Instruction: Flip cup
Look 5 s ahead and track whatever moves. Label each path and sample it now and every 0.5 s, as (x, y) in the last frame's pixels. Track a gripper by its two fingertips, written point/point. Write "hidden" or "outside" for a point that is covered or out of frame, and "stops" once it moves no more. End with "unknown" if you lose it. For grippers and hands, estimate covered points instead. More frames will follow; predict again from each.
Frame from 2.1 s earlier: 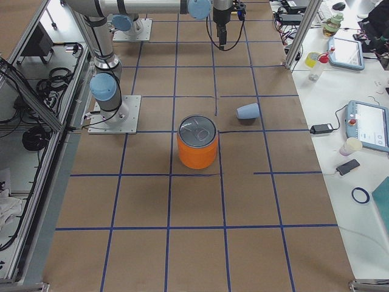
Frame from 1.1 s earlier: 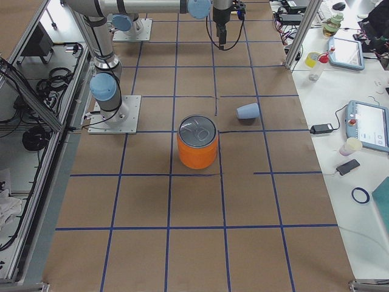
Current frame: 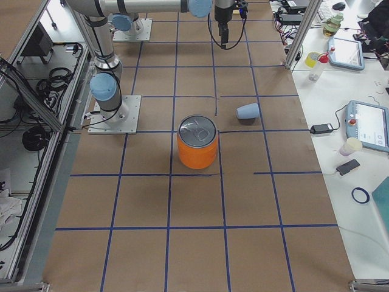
light blue cup: (248, 111) (248, 111) (248, 111) (248, 105) (248, 100) (248, 94) (240, 77) (232, 60) (228, 53) (226, 53) (224, 53)
left gripper: (224, 49)/(224, 44) (241, 83)/(240, 78) (257, 115)/(256, 108) (256, 110)/(255, 103) (256, 104)/(254, 98) (255, 98)/(252, 93) (246, 79)/(240, 76) (237, 59)/(228, 60) (233, 49)/(221, 51) (231, 47)/(217, 50) (229, 45)/(214, 48)

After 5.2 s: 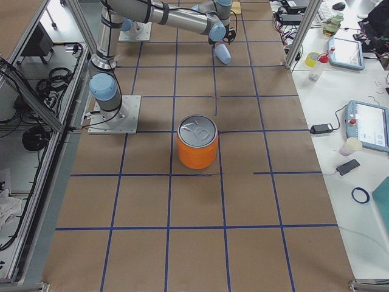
light blue cup: (223, 54) (223, 54) (223, 54) (223, 54) (223, 54) (223, 54) (223, 54) (223, 54) (225, 51) (232, 42) (235, 35)
left gripper: (229, 44)/(213, 47) (230, 42)/(214, 44) (224, 43)/(213, 45) (216, 46)/(212, 46) (210, 48)/(209, 47) (205, 50)/(204, 50) stops
right gripper: outside outside outside outside (222, 36)/(226, 34) (220, 43)/(227, 41) (219, 46)/(228, 44) (220, 48)/(228, 46) (226, 46)/(229, 46) (234, 38)/(237, 37) (237, 31)/(240, 31)

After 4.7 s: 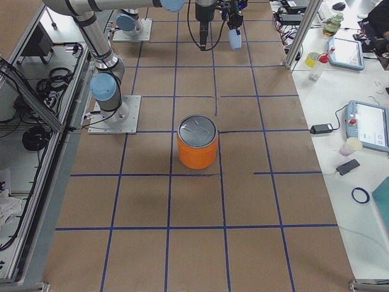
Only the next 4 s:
light blue cup: (235, 39) (235, 32) (236, 28) (235, 25) stops
right gripper: (237, 35)/(240, 34) (237, 29)/(240, 29) (237, 26)/(238, 26) (235, 23)/(236, 25) (233, 20)/(233, 23) outside outside outside outside

